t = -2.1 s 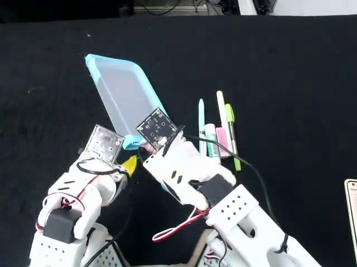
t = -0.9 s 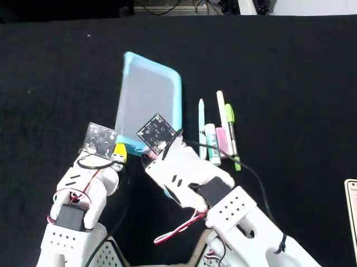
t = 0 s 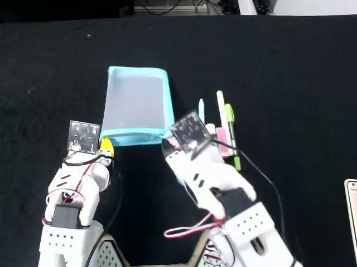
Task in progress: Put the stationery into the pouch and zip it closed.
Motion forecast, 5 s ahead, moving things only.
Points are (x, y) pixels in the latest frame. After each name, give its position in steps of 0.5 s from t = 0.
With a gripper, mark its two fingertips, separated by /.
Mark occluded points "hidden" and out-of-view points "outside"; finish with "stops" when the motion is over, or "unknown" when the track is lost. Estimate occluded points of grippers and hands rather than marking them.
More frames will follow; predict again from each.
blue mesh zipper pouch: (137, 107) (144, 108) (151, 105) (147, 106) (142, 112) (131, 113) (125, 112) (129, 112) (133, 115) stops
left gripper: (105, 137)/(101, 136) (126, 147)/(109, 146) (126, 139)/(105, 144) (106, 131)/(103, 130) (99, 125)/(95, 123) (86, 120)/(82, 119) (82, 115)/(78, 113) (94, 104)/(83, 105) (104, 96)/(83, 102) (106, 110)/(85, 112) (113, 127)/(94, 119)
right gripper: (163, 139)/(171, 132) (165, 137)/(174, 130) (165, 139)/(175, 132) (164, 138)/(174, 130) (171, 131)/(182, 122) (165, 117)/(175, 109) (164, 106)/(173, 99) (167, 101)/(176, 95) stops

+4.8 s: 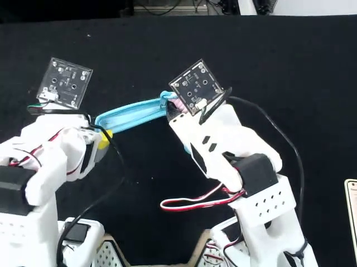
blue mesh zipper pouch: (133, 115) (134, 111) (136, 105) (136, 104) (136, 103) (136, 101) (131, 103) (128, 108) (125, 113) (123, 114) (122, 113)
left gripper: (111, 131)/(92, 122) (115, 121)/(97, 113) (117, 115)/(99, 107) (114, 106)/(99, 101) (109, 99)/(101, 97) (110, 99)/(104, 95) (106, 101)/(100, 96) (103, 105)/(96, 100) (100, 108)/(93, 104) (97, 111)/(90, 108) (94, 114)/(87, 111)
right gripper: (167, 101)/(176, 95) (168, 101)/(177, 95) (167, 104)/(176, 98) (167, 105)/(176, 98) (167, 105)/(176, 98) (166, 102)/(176, 96) (165, 95)/(175, 88) (164, 101)/(174, 94) (164, 107)/(173, 100) (165, 109)/(174, 102) (167, 108)/(176, 101)

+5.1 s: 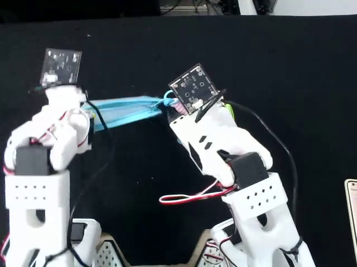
blue mesh zipper pouch: (122, 112) (118, 114) (118, 113) (118, 113) (118, 112) (117, 114) (116, 118) (118, 121) (123, 122) stops
left gripper: (94, 115)/(86, 111) (92, 123)/(85, 119) (93, 125)/(86, 120) (92, 127)/(86, 122) (92, 129)/(85, 125) (92, 133)/(85, 129) (91, 140)/(84, 135) (92, 141)/(84, 136) (93, 137)/(86, 134) stops
right gripper: (168, 108)/(177, 101) (172, 115)/(182, 108) (176, 123)/(187, 115) (187, 126)/(201, 119) (198, 129)/(216, 122) (203, 130)/(223, 124) (202, 127)/(219, 123) (200, 123)/(216, 121) (199, 121)/(214, 119) (197, 120)/(211, 119) (198, 120)/(206, 119)

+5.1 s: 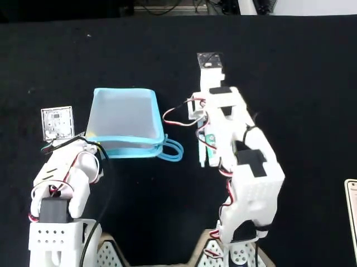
light blue pen: (201, 132) (207, 148) (275, 177) (280, 180) (284, 184) (283, 184) (288, 188) hidden hidden hidden hidden
right gripper: (199, 120)/(205, 119) (201, 132)/(209, 131) (272, 163)/(279, 165) (276, 166)/(284, 166) (281, 170)/(288, 168) (278, 170)/(285, 168) (284, 169)/(291, 168) (285, 170)/(292, 169) (281, 172)/(289, 171) (277, 163)/(288, 161) (283, 164)/(296, 160)

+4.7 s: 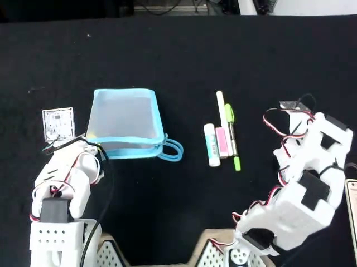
light blue pen: hidden hidden hidden (281, 188) (281, 188) (281, 188) hidden hidden (291, 196) hidden (250, 132)
right gripper: (274, 160)/(287, 157) (289, 166)/(302, 161) (283, 169)/(296, 165) (277, 171)/(291, 169) (275, 172)/(287, 169) (274, 172)/(284, 169) (276, 174)/(284, 172) (276, 175)/(284, 173) (280, 170)/(288, 169) (292, 153)/(301, 152) (269, 123)/(280, 122)

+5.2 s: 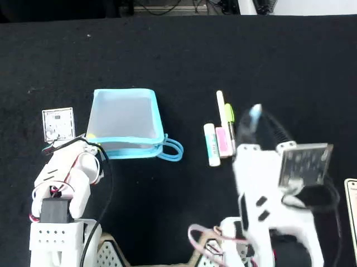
light blue pen: (250, 132) (186, 136) (148, 137) (141, 136) (140, 138) (138, 140) (134, 141) (125, 144) (115, 147) (112, 145) (147, 120)
right gripper: (249, 110)/(261, 108) (185, 120)/(197, 113) (146, 126)/(155, 116) (137, 126)/(146, 117) (136, 130)/(145, 121) (136, 133)/(143, 124) (137, 147)/(144, 139) (131, 156)/(138, 147) (122, 160)/(129, 150) (115, 159)/(122, 145) (124, 159)/(133, 145)

